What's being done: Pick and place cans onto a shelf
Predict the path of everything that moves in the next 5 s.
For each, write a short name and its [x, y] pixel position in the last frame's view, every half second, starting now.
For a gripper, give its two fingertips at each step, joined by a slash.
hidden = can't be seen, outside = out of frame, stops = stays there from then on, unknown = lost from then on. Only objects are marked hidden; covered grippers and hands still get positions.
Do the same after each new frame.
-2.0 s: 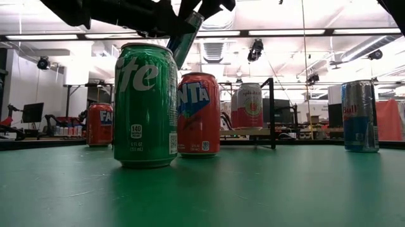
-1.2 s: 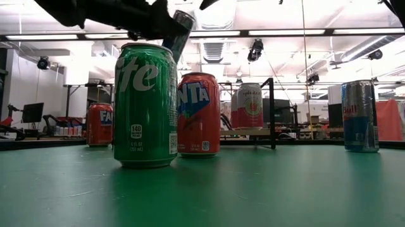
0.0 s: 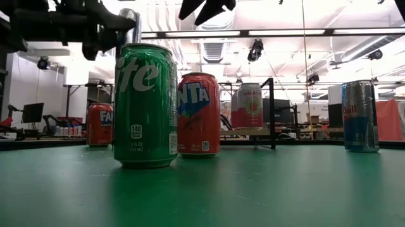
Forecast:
slim Red Bull can: [128, 37] [128, 24] [130, 11] [139, 5] [152, 4] [170, 2] hidden [186, 0] [186, 0] [187, 1] [175, 10]
robot's left gripper: [131, 35]/[134, 25] [130, 9]/outside outside outside outside outside outside outside outside outside outside
robot's right gripper: [182, 20]/[196, 25] [148, 14]/[160, 27] [131, 1]/[146, 18] [133, 16]/[150, 29] [141, 20]/[151, 28] outside outside outside/[177, 10] outside/[177, 10] outside/[177, 11] [176, 1]/[177, 13]

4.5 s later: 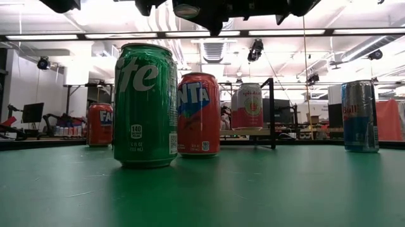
slim Red Bull can: [187, 1] [175, 10] [164, 18] hidden hidden hidden hidden hidden hidden hidden hidden
robot's left gripper: outside outside [166, 9]/[172, 2] [141, 46]/[149, 41] [128, 59]/[137, 56] [123, 82]/[134, 80] [125, 91]/[136, 90] [124, 79]/[133, 76] [127, 88]/[136, 87] [126, 94]/[136, 93] [128, 95]/[139, 95]
robot's right gripper: outside/[177, 11] [176, 1]/[177, 13] [180, 11]/[187, 28] [184, 3]/[192, 22] stops

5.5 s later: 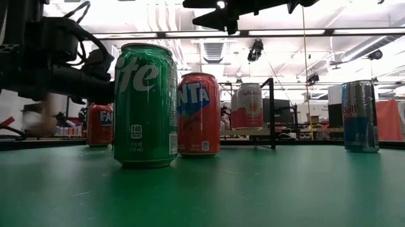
robot's left gripper: [127, 96]/[139, 96] [127, 96]/[139, 96] [132, 101]/[144, 101] [129, 102]/[143, 103] [129, 101]/[144, 102] [135, 95]/[151, 96] [133, 94]/[149, 95] [133, 89]/[149, 89] [132, 80]/[148, 80] [129, 62]/[144, 60] [150, 35]/[156, 33]
robot's right gripper: [184, 6]/[192, 21] [184, 5]/[192, 21] [184, 6]/[192, 22] [184, 6]/[192, 22] [184, 6]/[192, 22] [184, 5]/[192, 21] [185, 9]/[192, 23] [185, 10]/[193, 25] [185, 10]/[193, 25] [185, 10]/[193, 25] [188, 16]/[195, 31]

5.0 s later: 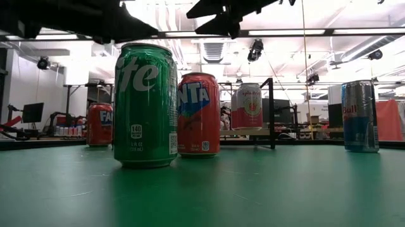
robot's left gripper: [150, 35]/[156, 33] [130, 70]/[130, 70] [132, 88]/[132, 88] [135, 88]/[135, 88] [136, 88]/[136, 88] [136, 88]/[136, 88] [137, 87]/[137, 87] [139, 84]/[139, 84] [140, 88]/[140, 88] [143, 90]/[143, 90] [144, 88]/[144, 88]
robot's right gripper: [188, 16]/[195, 31] [195, 22]/[200, 35] [203, 34]/[207, 45] stops

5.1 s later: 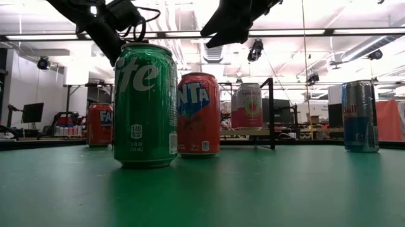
slim Red Bull can: [360, 116] [360, 116] [360, 116] [360, 116] [360, 116] [360, 116] [360, 116] [360, 116] [357, 115] [336, 101] [285, 64]
robot's left gripper: [144, 88]/[144, 88] [154, 57]/[154, 57] [154, 3]/[154, 3] outside outside outside outside outside outside outside outside
robot's right gripper: [202, 35]/[207, 46] [202, 32]/[209, 47] [202, 11]/[211, 34] [232, 37]/[247, 58] [295, 69]/[317, 74] [331, 64]/[353, 64] [346, 73]/[368, 70] [348, 91]/[369, 88] [349, 102]/[368, 100] [328, 87]/[343, 88] [279, 46]/[292, 52]

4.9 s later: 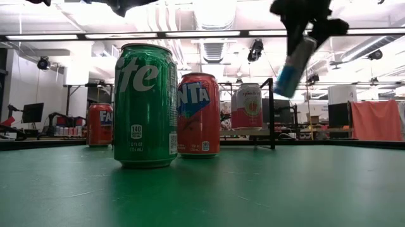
slim Red Bull can: [295, 67] [246, 55] [205, 46] [198, 49] [198, 49] [198, 48] [193, 50] [172, 39] [151, 38] [135, 44] [132, 62]
robot's left gripper: outside [167, 3]/[167, 1] [178, 18]/[179, 15] [185, 40]/[190, 43] [195, 44]/[202, 49] [198, 47]/[203, 51] [192, 51]/[198, 54] [175, 41]/[182, 40] [149, 42]/[155, 35] [137, 52]/[144, 46] [136, 69]/[142, 65]
robot's right gripper: [290, 54]/[303, 58] [234, 29]/[244, 39] [206, 32]/[216, 42] [199, 33]/[209, 43] [199, 33]/[209, 43] [198, 33]/[210, 43] [200, 21]/[211, 33] outside/[204, 6] outside outside/[208, 5] outside/[207, 9]

